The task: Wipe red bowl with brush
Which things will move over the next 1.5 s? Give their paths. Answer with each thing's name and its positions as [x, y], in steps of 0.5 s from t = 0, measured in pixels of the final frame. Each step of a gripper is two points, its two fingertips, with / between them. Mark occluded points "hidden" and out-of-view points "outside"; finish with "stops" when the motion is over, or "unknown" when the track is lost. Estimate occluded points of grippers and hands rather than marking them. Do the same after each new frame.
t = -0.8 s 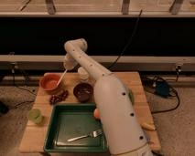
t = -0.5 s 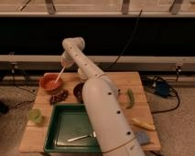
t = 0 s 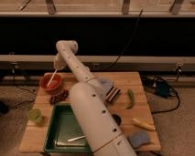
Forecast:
white brush: [52, 77] [55, 78] [57, 78] [59, 79]
red bowl: [51, 83] [50, 84] [49, 85] [48, 86]
robot's right gripper: [57, 72]/[56, 72] [53, 78]/[51, 77] [62, 77]/[61, 76] [63, 73]/[62, 73]

